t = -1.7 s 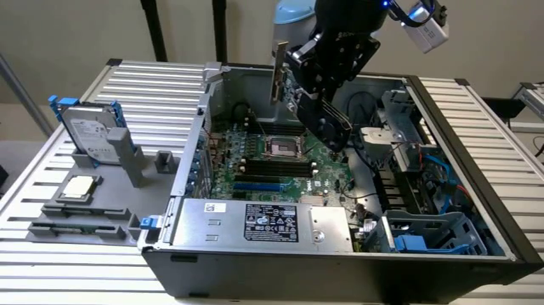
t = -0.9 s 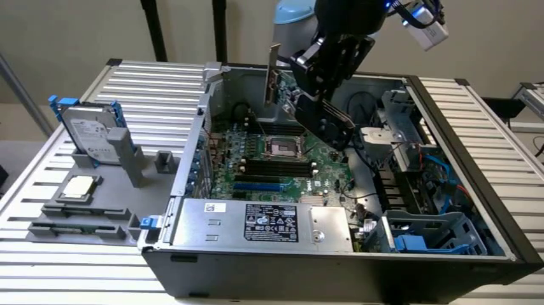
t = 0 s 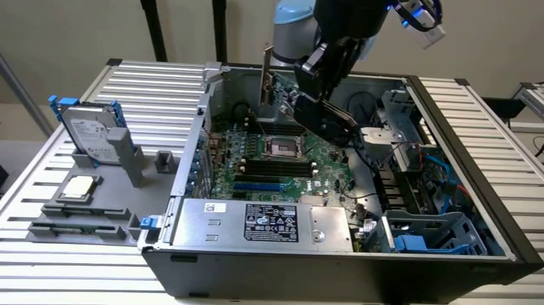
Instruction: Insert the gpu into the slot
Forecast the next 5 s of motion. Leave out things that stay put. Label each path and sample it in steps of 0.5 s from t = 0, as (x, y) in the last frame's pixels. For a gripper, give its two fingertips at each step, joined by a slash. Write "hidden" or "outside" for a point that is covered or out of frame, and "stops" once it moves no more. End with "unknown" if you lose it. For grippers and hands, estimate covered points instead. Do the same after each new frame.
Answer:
graphics card: (310, 111) (309, 113) (307, 116) (306, 118) (305, 121) (302, 124) (299, 127) (295, 130) (292, 133) (286, 137) (280, 141)
gripper: (317, 104)/(311, 109) (318, 105)/(312, 111) (318, 107)/(314, 113) (317, 109)/(314, 115) (316, 111)/(313, 118) (314, 114)/(313, 121) (313, 117)/(312, 124) (310, 121)/(310, 128) (303, 125)/(303, 132) (294, 129)/(294, 137) (289, 134)/(289, 142)

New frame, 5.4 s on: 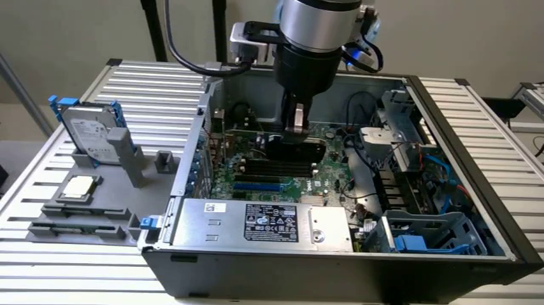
graphics card: (275, 145) (268, 150) (263, 155) (261, 158) (259, 162) (257, 164) (257, 166) (257, 168) stops
gripper: (285, 138)/(285, 146) (279, 143)/(279, 151) (272, 147)/(272, 155) (270, 151)/(269, 159) (268, 154)/(268, 162) (268, 156)/(268, 164) (268, 158)/(268, 166) (267, 160)/(267, 167) stops

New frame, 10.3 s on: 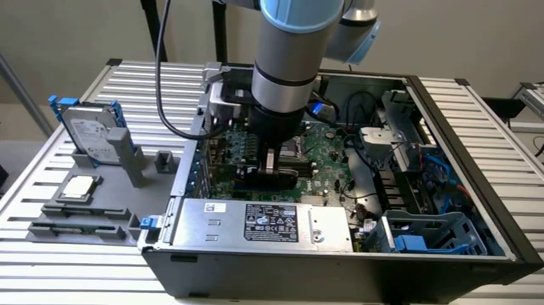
gripper: (262, 169)/(262, 177) (262, 171)/(262, 178) (262, 171)/(262, 179) (262, 167)/(262, 178) (263, 159)/(263, 170) (263, 152)/(263, 163) (262, 156)/(262, 159) (262, 157)/(262, 158) (258, 158)/(258, 158) (252, 157)/(252, 158) (246, 157)/(245, 158)

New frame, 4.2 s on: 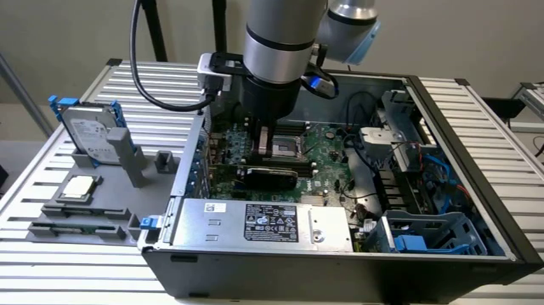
gripper: (256, 157)/(256, 158) (250, 157)/(250, 158) (243, 157)/(243, 158) (235, 158)/(235, 158) (226, 158)/(226, 159) (219, 158)/(219, 158) (218, 158)/(218, 159) stops

